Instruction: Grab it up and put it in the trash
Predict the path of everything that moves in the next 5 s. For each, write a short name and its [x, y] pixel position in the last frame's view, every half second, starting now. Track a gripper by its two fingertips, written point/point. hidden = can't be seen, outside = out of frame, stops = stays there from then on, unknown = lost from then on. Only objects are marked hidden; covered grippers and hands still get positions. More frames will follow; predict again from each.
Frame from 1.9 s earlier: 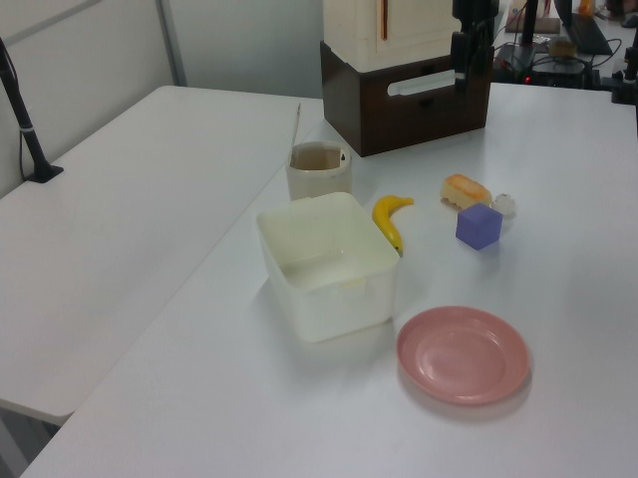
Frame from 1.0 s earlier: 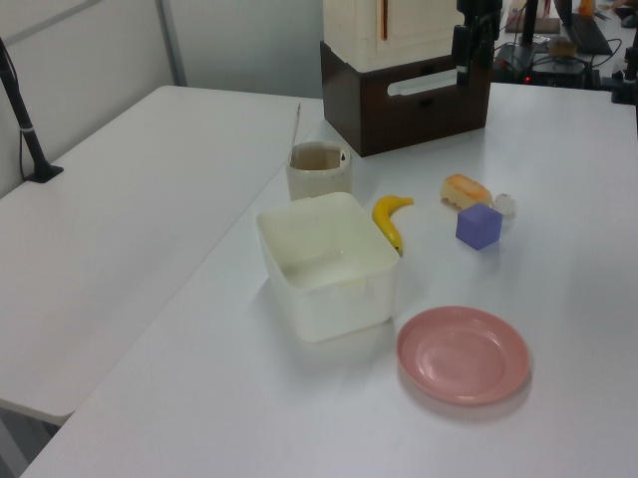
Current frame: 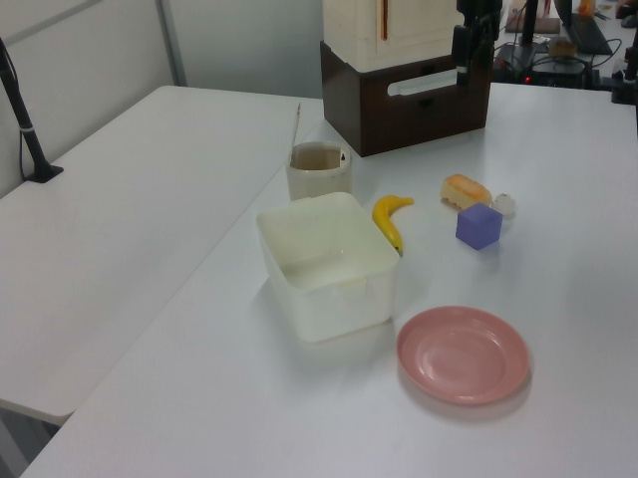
crumpled white paper ball: [503, 206] [503, 206] [503, 206] [503, 206] [503, 206] [505, 208] [507, 209] [520, 211] [535, 210] [542, 208] [547, 209]
gripper: [482, 69]/[463, 85] [482, 76]/[464, 93] [499, 107]/[491, 128] [502, 156]/[498, 180] [505, 170]/[502, 193] [503, 185]/[501, 205] [504, 194]/[503, 212] [504, 211]/[503, 220] [490, 183]/[489, 188] [505, 180]/[502, 201] [530, 198]/[531, 224]

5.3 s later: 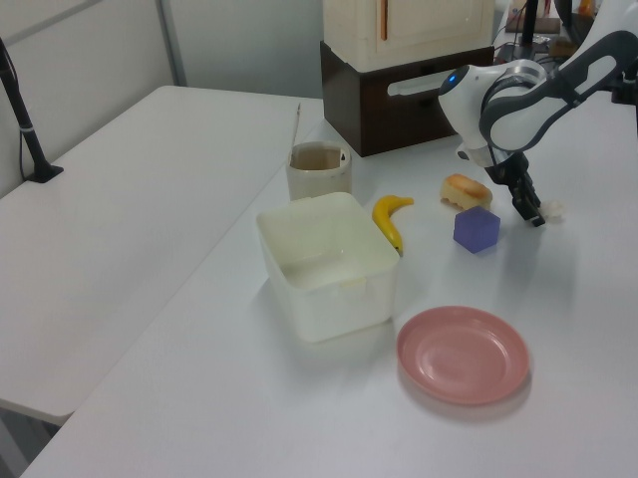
crumpled white paper ball: [551, 211] [556, 210] [554, 210] [555, 209] [555, 211] [556, 211] [556, 210] [499, 143] [400, 114] [347, 123] hidden
gripper: [537, 207]/[540, 225] [541, 213]/[541, 213] [542, 192]/[545, 203] [546, 177]/[555, 199] [551, 189]/[560, 206] [554, 201]/[560, 214] [556, 206]/[558, 210] [511, 148]/[512, 151] [395, 102]/[393, 105] [347, 130]/[344, 134] [340, 119]/[325, 132]

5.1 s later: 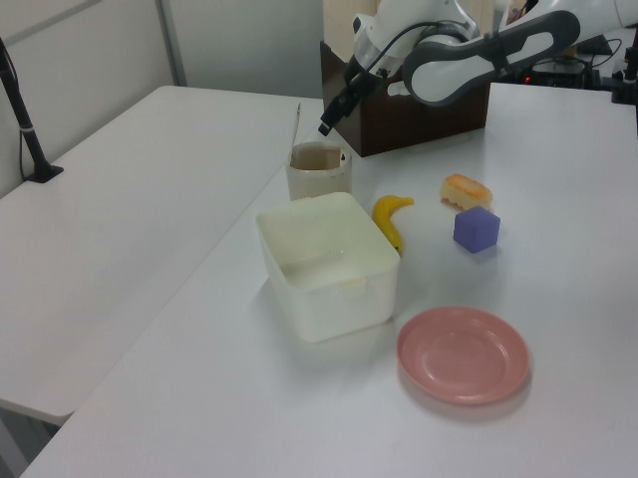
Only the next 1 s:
gripper: [342, 115]/[323, 133] [402, 101]/[380, 122] [461, 86]/[447, 105]

